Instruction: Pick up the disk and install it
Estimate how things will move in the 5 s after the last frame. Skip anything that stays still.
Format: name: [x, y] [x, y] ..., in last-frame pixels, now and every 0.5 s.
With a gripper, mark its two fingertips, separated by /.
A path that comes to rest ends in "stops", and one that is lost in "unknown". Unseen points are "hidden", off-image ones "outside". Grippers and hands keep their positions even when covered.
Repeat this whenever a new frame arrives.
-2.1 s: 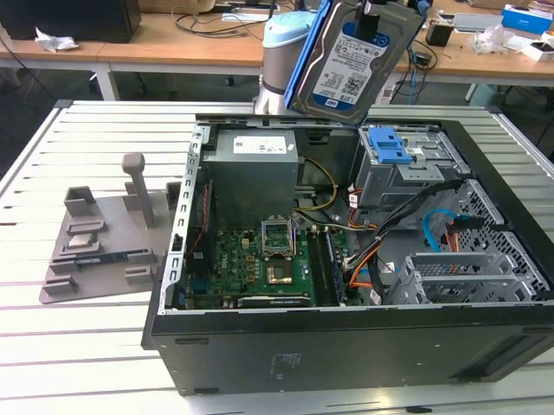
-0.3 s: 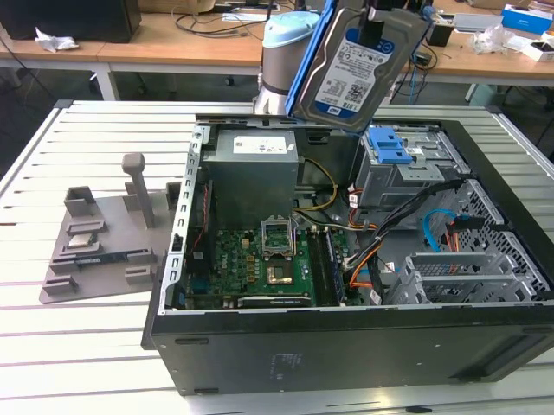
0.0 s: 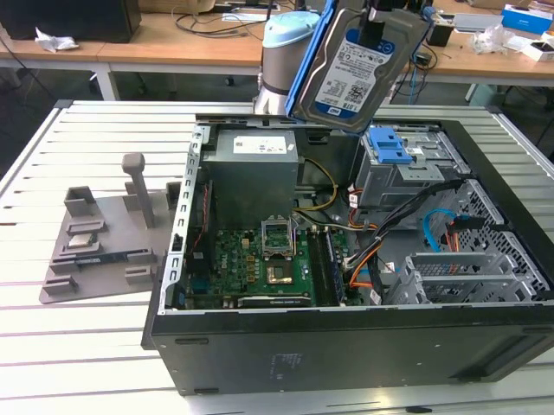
hard disk in blue caddy: [359, 67] [361, 70] [362, 71] [364, 74] [366, 77] [368, 80] [370, 83] [373, 88] [377, 95] [382, 103] [385, 111]
gripper: [363, 31]/[369, 41] [364, 33]/[370, 43] [365, 34]/[371, 44] [366, 36]/[373, 47] [368, 39]/[375, 50] [371, 43]/[378, 55] [374, 48]/[381, 60] [376, 53]/[384, 65] [382, 61]/[391, 75] [386, 67]/[394, 82] [391, 77]/[401, 92]

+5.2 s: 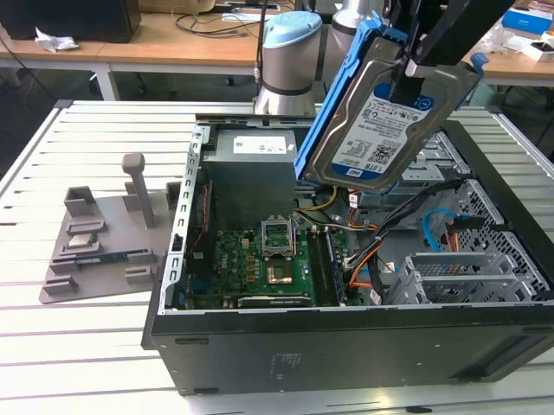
hard disk in blue caddy: [387, 114] [391, 123] [397, 134] [404, 149] [410, 160] [416, 163] [421, 165] [426, 168] [447, 169] [468, 169] [488, 169]
gripper: [393, 79]/[403, 95] [398, 87]/[408, 104] [405, 99]/[416, 117] [413, 113]/[426, 134] [419, 125]/[432, 147] [421, 129]/[435, 152] [422, 129]/[436, 152] [437, 129]/[452, 152] [457, 130]/[473, 152] [475, 130]/[493, 152] [496, 130]/[515, 152]

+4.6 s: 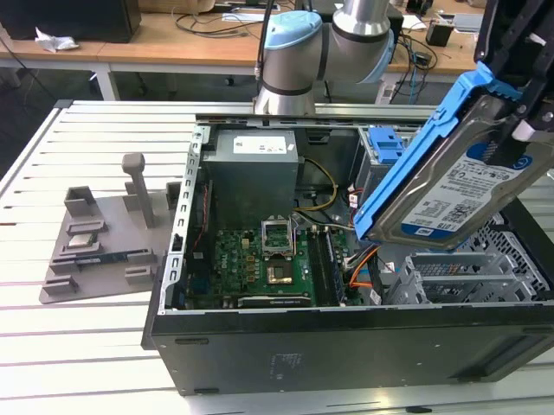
hard disk in blue caddy: [473, 169] [492, 169] [508, 169] [520, 169] [532, 170] [544, 170] [552, 171] [552, 176] [552, 185] stops
gripper: [482, 130]/[501, 152] [500, 130]/[519, 152] [514, 130]/[534, 152] [527, 130]/[548, 152] [544, 131]/outside outside outside outside outside outside outside

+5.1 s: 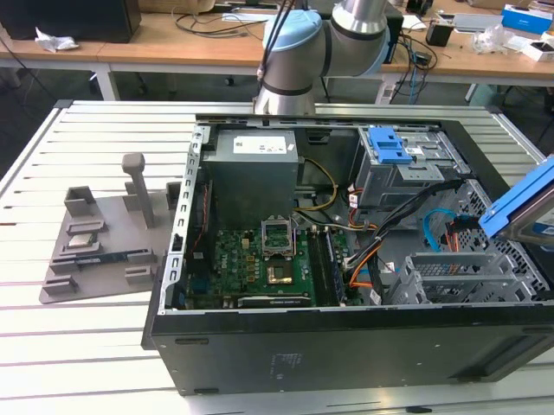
hard disk in blue caddy: [552, 188] [551, 190] [548, 192] [546, 194] [544, 195] [545, 196] [546, 197] [547, 198] [538, 199] [507, 200] [486, 201]
gripper: outside outside outside outside outside [550, 164]/outside [550, 164]/outside outside [552, 165]/outside [507, 168]/[522, 189] [492, 168]/[506, 190]

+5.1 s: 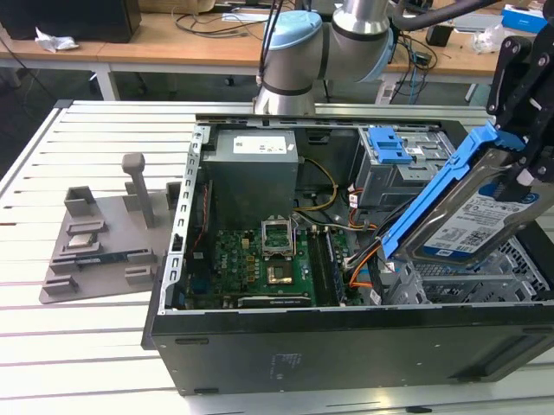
hard disk in blue caddy: [481, 201] [494, 202] [507, 203] [509, 206] [502, 212] [497, 217] [491, 222] [486, 227] [481, 234] [475, 242] [470, 248]
gripper: [493, 168]/[507, 190] [507, 168]/[522, 189] [527, 166]/[544, 187] [526, 167]/[542, 189] [520, 174]/[536, 196] [515, 180]/[530, 201] [511, 185]/[525, 206] [505, 191]/[518, 213] [498, 199]/[511, 220] [491, 208]/[503, 229] [485, 216]/[497, 237]

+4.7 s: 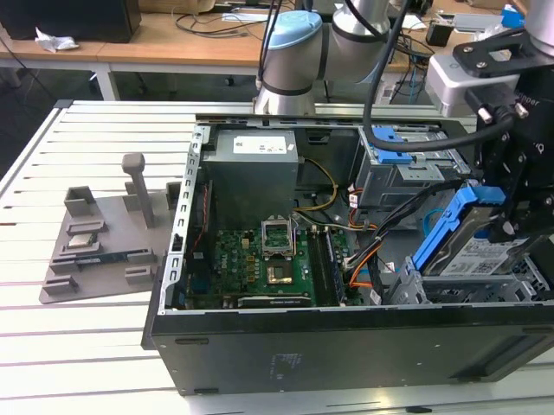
hard disk in blue caddy: [473, 245] [468, 251] [465, 254] [447, 286] stops
gripper: [489, 211]/[501, 232] [484, 218]/[495, 239] [480, 223]/[491, 244] [478, 220]/[492, 247] [479, 225]/[489, 245] [466, 237]/[466, 237] [447, 238]/[447, 238] [448, 238]/[448, 239] [472, 237]/[472, 238] [492, 237]/[492, 237] [492, 237]/[492, 237]

